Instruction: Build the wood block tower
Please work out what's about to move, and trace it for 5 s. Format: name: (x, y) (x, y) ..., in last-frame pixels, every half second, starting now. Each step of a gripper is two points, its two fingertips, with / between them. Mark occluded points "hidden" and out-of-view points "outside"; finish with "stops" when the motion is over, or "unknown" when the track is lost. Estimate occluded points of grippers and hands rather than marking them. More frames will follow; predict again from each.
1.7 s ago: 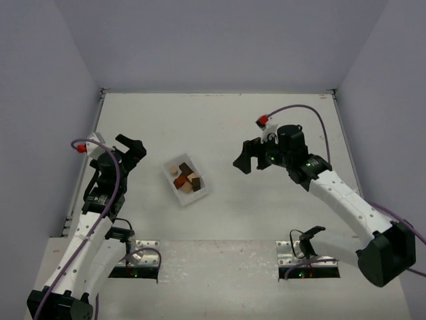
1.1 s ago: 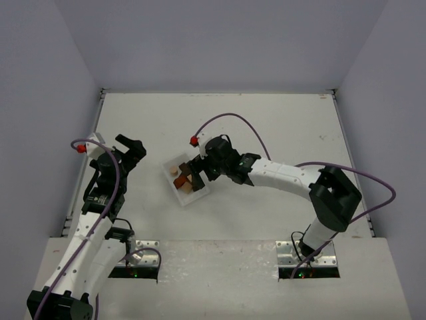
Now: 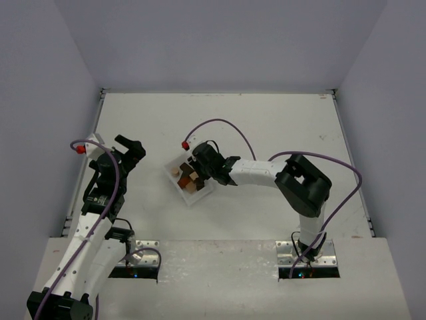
translucent plastic tray: (190, 179) (195, 171) (225, 147) (242, 137) (254, 132) (256, 134) (256, 135) (257, 136) (263, 132) (281, 118) (293, 118)
dark brown arch block: (187, 169) (193, 161) hidden hidden hidden (223, 166) stops
light wood cylinder: (175, 172) (182, 163) hidden hidden hidden hidden hidden hidden hidden hidden (252, 146)
red-brown triangular block: (184, 182) (190, 175) (224, 156) hidden hidden hidden (221, 145) stops
light wood cube: (191, 187) (197, 181) hidden hidden hidden hidden hidden hidden (226, 161) stops
light wood cube: (194, 176) (199, 169) hidden hidden (263, 139) hidden hidden hidden hidden hidden (238, 157)
dark brown rectangular block: (200, 183) (204, 176) hidden hidden (260, 136) hidden hidden hidden hidden hidden (234, 144)
dark brown rectangular block: (187, 177) (193, 169) hidden hidden hidden hidden hidden hidden hidden hidden (239, 152)
robot's right gripper: (198, 171)/(202, 169) (207, 159)/(208, 158) (236, 135)/(237, 134) (250, 127)/(250, 126) (254, 121)/(253, 120) (252, 124)/(252, 123) (252, 126)/(251, 125) (251, 128)/(250, 127) (262, 119)/(261, 117) (294, 96)/(295, 94) (305, 120)/(306, 120)

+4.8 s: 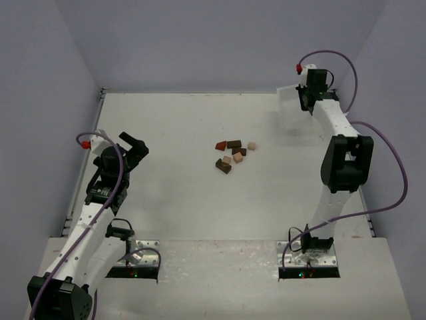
translucent plastic tray: (292, 108) (291, 126) (289, 128) stops
dark brown arch block: (223, 166) (223, 166) (223, 166) (223, 166) (223, 166) (223, 166) (222, 166) (214, 166) (205, 167) stops
robot's left gripper: (123, 157)/(141, 142) (126, 154)/(144, 140) (130, 153)/(149, 140) (159, 147)/(178, 140) (166, 154)/(186, 149) (164, 155)/(184, 150) (165, 155)/(185, 150) (175, 159)/(193, 155) (194, 165)/(208, 164) (202, 162)/(207, 161) (200, 154)/(205, 155)
robot's right gripper: (306, 104)/(308, 104) (302, 124)/(303, 124) (294, 118)/(315, 121) (248, 135)/(271, 131) (231, 170)/(251, 163) (218, 174)/(236, 165) (220, 174)/(227, 170) (217, 177)/(221, 174) (204, 176)/(208, 174) (202, 177)/(207, 174) (224, 186)/(241, 179)

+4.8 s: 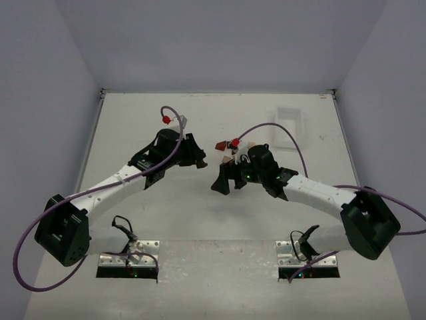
dark brown arch block: (200, 161) (206, 180) (204, 187) (206, 185) stops
light wood cylinder: (252, 146) (251, 147) (250, 154) (250, 158) (250, 161) hidden (247, 185) (246, 191) (245, 204) (245, 216) (244, 229)
robot's left gripper: (200, 154)/(205, 154) (206, 174)/(211, 176) (205, 184)/(210, 186) (202, 179)/(215, 185) (199, 151)/(221, 157) (153, 159)/(173, 150) (153, 155)/(173, 145) stops
robot's right gripper: (212, 187)/(226, 179) (250, 178)/(270, 177) (256, 183)/(277, 183) (255, 186)/(276, 186) (250, 187)/(269, 182) (221, 165)/(243, 161) (217, 170)/(239, 169) (216, 162)/(231, 163) (221, 159)/(230, 160) (223, 159)/(229, 159) (212, 170)/(215, 165)

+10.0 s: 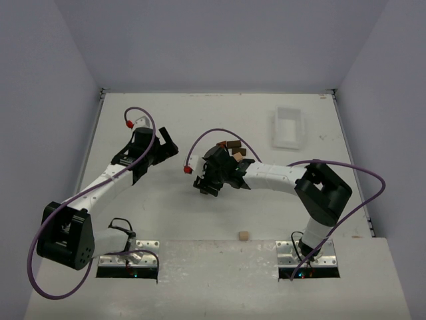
light wood cube: (238, 157) (238, 157) hidden hidden hidden (238, 157) (235, 159) (225, 161) (216, 163) (213, 170) (211, 173)
robot's left gripper: (156, 156)/(176, 147) (157, 155)/(176, 147) (157, 155)/(177, 147) (157, 155)/(177, 147) (157, 155)/(177, 147) (157, 155)/(177, 147) (156, 155)/(176, 147) (157, 155)/(177, 147) (161, 160)/(180, 152) (159, 166)/(179, 159) (159, 168)/(179, 161)
robot's right gripper: (204, 191)/(208, 178) (205, 190)/(210, 176) (206, 193)/(211, 178) (213, 176)/(227, 161) (230, 156)/(243, 151) (233, 157)/(243, 154) (235, 159)/(241, 157) (222, 160)/(223, 155) (220, 167)/(218, 162) (216, 172)/(213, 167) (215, 175)/(212, 171)

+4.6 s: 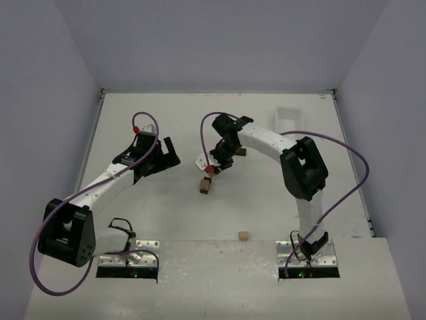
robot's right gripper: (216, 174)/(213, 169) (214, 175)/(211, 171) (213, 176)/(209, 173) (213, 178)/(209, 174) (213, 178)/(209, 174) (213, 179)/(208, 175) (213, 179)/(209, 175) (212, 178)/(207, 175) (213, 179)/(207, 174) (215, 182)/(204, 174) (215, 181)/(201, 170)

